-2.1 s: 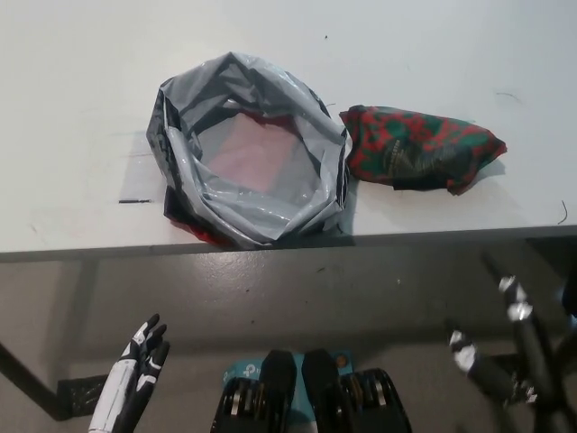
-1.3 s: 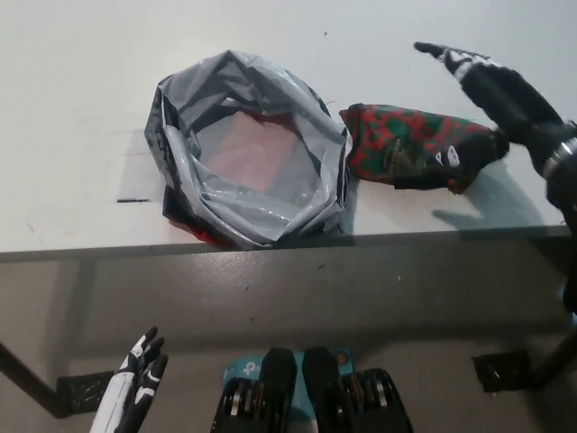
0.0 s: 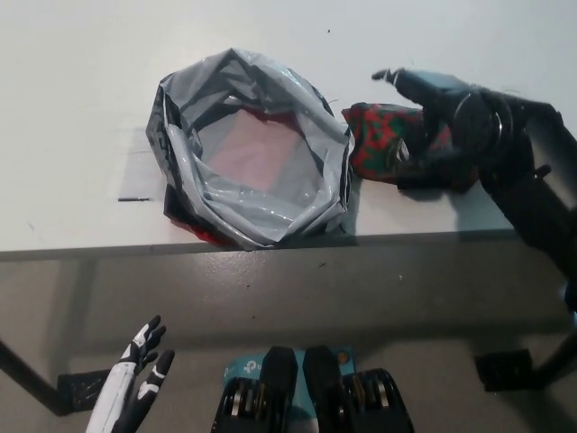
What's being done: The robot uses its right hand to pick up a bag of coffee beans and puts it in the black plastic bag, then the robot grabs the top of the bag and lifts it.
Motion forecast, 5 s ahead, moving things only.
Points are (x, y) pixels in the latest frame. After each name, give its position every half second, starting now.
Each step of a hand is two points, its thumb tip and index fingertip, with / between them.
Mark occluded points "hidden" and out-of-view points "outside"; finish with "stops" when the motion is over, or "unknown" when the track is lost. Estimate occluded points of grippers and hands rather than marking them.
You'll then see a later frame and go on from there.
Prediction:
red and green coffee bean bag: (420, 148) (420, 148) (421, 146) (426, 135) (429, 124) (433, 116) (438, 110) (434, 78) (385, 26) (325, 15) (242, 49)
left robot hand: (170, 352)/(159, 317) (171, 352)/(160, 316) (173, 353)/(160, 316) (179, 355)/(162, 317) (181, 350)/(163, 312) (185, 345)/(164, 304) (186, 346)/(162, 305) (187, 348)/(164, 307) (188, 349)/(165, 307) stops
right robot hand: (398, 147)/(372, 77) (407, 157)/(383, 83) (414, 184)/(398, 111) (406, 174)/(400, 113) (406, 152)/(411, 97) (412, 134)/(433, 86) (427, 106)/(460, 72) (432, 59)/(473, 41) outside outside (234, 24)/(275, 5)

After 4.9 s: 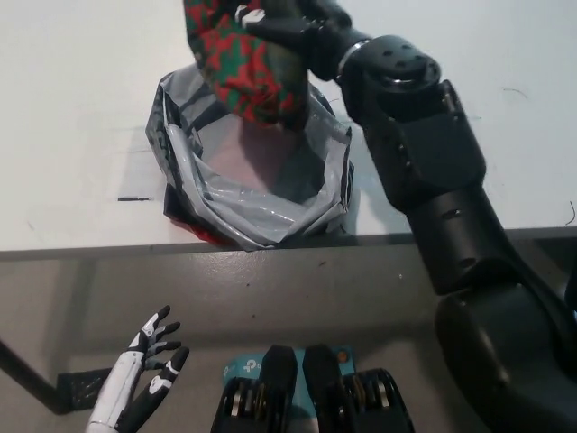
red and green coffee bean bag: (244, 41) (231, 85) (237, 127) (245, 147) stops
left robot hand: (186, 348)/(168, 307) (190, 346)/(171, 304) (194, 342)/(176, 300) (197, 335)/(177, 291) (197, 330)/(179, 287) (198, 331)/(179, 287) (198, 328)/(180, 285) (201, 327)/(182, 282) (203, 325)/(184, 280) (203, 322)/(185, 278) (203, 320)/(187, 276)
right robot hand: (238, 14)/(279, 0) (219, 68)/(255, 25) (224, 116)/(243, 63) (250, 137)/(244, 68) (258, 133)/(253, 58) (284, 79)/(289, 16) (298, 81)/(308, 0) (297, 108)/(305, 7) (298, 123)/(303, 23) (304, 138)/(310, 50) (304, 153)/(315, 80)

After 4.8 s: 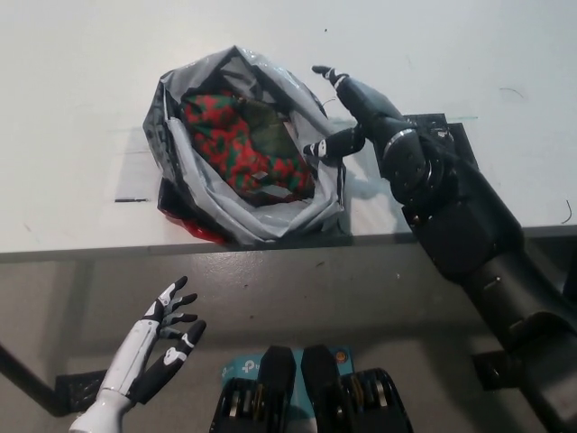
red and green coffee bean bag: (247, 146) (248, 146) (248, 145) (245, 143) (240, 141) (230, 143) (221, 141) (205, 122) (184, 91) (173, 69) (200, 100)
black plastic bag with grey lining: (244, 147) (244, 149) (244, 149) (243, 144) (238, 139) (215, 124) (197, 111) (174, 92) (145, 65) (130, 46) (167, 75)
left robot hand: (203, 321)/(186, 278) (204, 318)/(188, 273) (207, 315)/(190, 268) (214, 309)/(192, 261) (217, 305)/(195, 253) (217, 305)/(195, 255) (218, 307)/(197, 257) (222, 310)/(201, 259) (226, 312)/(206, 261) (231, 314)/(211, 262) (238, 317)/(219, 265)
right robot hand: (304, 150)/(313, 69) (305, 159)/(318, 97) (306, 156)/(322, 113) (309, 118)/(323, 84) (308, 89)/(311, 62) (254, 27)/(258, 16) outside outside outside outside outside

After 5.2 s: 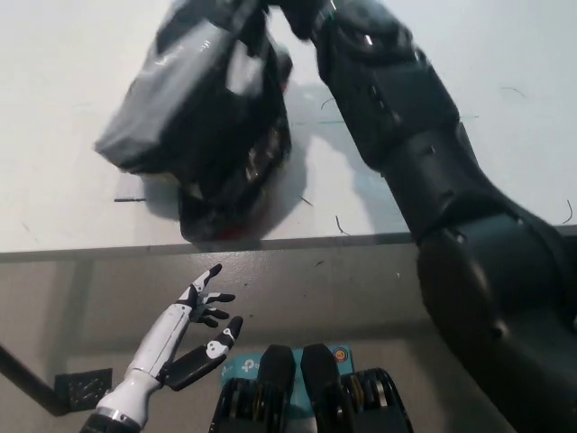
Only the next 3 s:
red and green coffee bean bag: (228, 140) (252, 148) stops
black plastic bag with grey lining: (206, 114) (250, 140) stops
left robot hand: (239, 318)/(220, 265) (217, 307)/(224, 261) (215, 308)/(225, 262) (235, 308)/(225, 260) (230, 292)/(220, 252) (226, 285)/(218, 251) (219, 294)/(218, 261)
right robot hand: (242, 0)/(250, 0) (294, 61)/(316, 11) outside outside outside (474, 186)/(523, 48) (434, 369)/(486, 240)

